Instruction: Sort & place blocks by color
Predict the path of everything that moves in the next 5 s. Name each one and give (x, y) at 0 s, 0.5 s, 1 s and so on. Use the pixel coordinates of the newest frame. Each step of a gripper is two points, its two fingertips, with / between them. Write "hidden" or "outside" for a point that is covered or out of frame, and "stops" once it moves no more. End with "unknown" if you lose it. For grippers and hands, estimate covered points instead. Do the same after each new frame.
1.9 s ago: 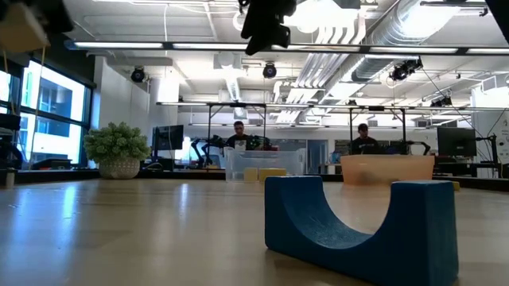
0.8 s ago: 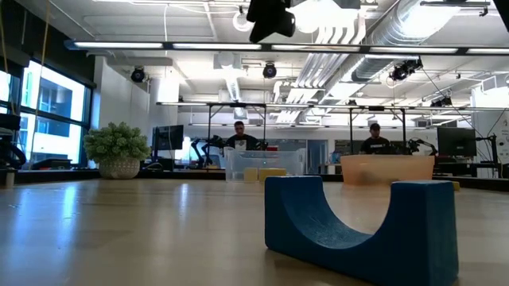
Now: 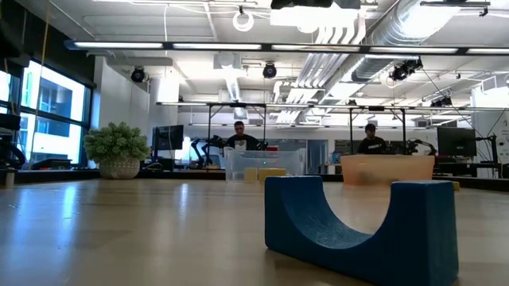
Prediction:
blue arch block: (361, 230) (361, 230) (361, 230) (361, 230) (361, 230) (347, 204) (312, 139) (278, 87) (275, 76) (301, 97) (342, 119)
robot's left gripper: outside outside outside outside outside outside outside (28, 42)/outside (147, 39)/(138, 24) (175, 59)/(177, 52) (182, 69)/(187, 64)
robot's right gripper: outside/(277, 8) outside outside/(342, 18) (357, 72)/(409, 117) (359, 208)/(416, 220) (416, 274)/(450, 269) (348, 171)/(377, 182) (286, 94)/(301, 102) (286, 86)/(292, 87) (314, 108)/(315, 105) (355, 127)/(358, 125)

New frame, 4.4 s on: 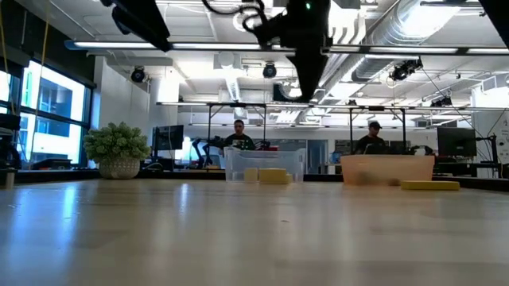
blue arch block: (292, 92) (337, 118) (360, 122) (373, 138) (384, 162) (384, 173) (386, 174) stops
flat yellow block: (430, 185) (430, 185) (430, 185) (430, 185) (430, 185) (430, 185) (430, 185) (430, 185) (430, 185) (432, 185) (416, 179)
robot's left gripper: (173, 56)/(173, 48) (181, 67)/(186, 63) (194, 67)/(203, 62) (206, 61)/(215, 58) (217, 50)/(225, 50) (217, 52)/(224, 52) stops
robot's right gripper: (305, 99)/(307, 97) (349, 124)/(350, 122) (366, 129)/(372, 129) (375, 143)/(382, 143) (382, 167)/(390, 167) (372, 160)/(385, 160) (371, 135)/(382, 137) (410, 145)/(411, 146) (436, 174)/(428, 173) (442, 191)/(434, 189) (430, 187)/(427, 186)

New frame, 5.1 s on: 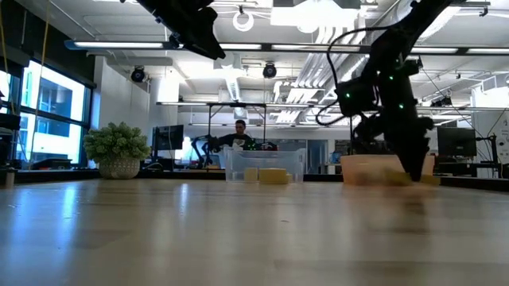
flat yellow block: (412, 177) (324, 132) (289, 101) (277, 103) (276, 125) (276, 151) (276, 176) stops
robot's left gripper: (215, 55)/(222, 55) (215, 55)/(222, 55) (215, 55)/(222, 56) (215, 55)/(222, 56) (215, 55)/(222, 56) (216, 55)/(223, 55) (217, 55)/(224, 55) (225, 52)/(230, 46) (222, 34)/(225, 21) (185, 16)/outside (145, 51)/(141, 34)
robot's right gripper: (419, 183)/(417, 183) (327, 137)/(330, 140) (280, 100)/(284, 104) (274, 94)/(279, 97) (268, 139)/(274, 142) (272, 152)/(279, 155) (266, 141)/(278, 146) (248, 99)/(258, 104) (253, 60)/(258, 69) (269, 9)/(271, 26) outside/(272, 10)

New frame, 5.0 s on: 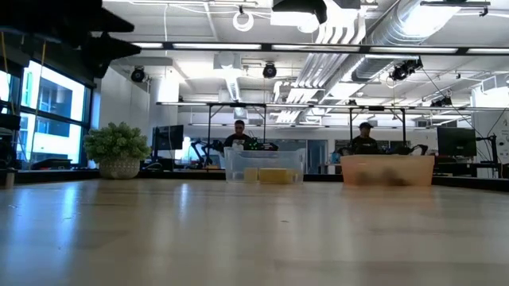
robot's left gripper: (145, 51)/(141, 34) (131, 79)/(121, 65) (130, 86)/(120, 73) stops
robot's right gripper: outside/(272, 10) outside/(273, 9) outside/(310, 5) outside/(365, 18) (393, 33)/(387, 52) (403, 47)/(393, 68) (398, 63)/(389, 81) (399, 67)/(390, 84) stops

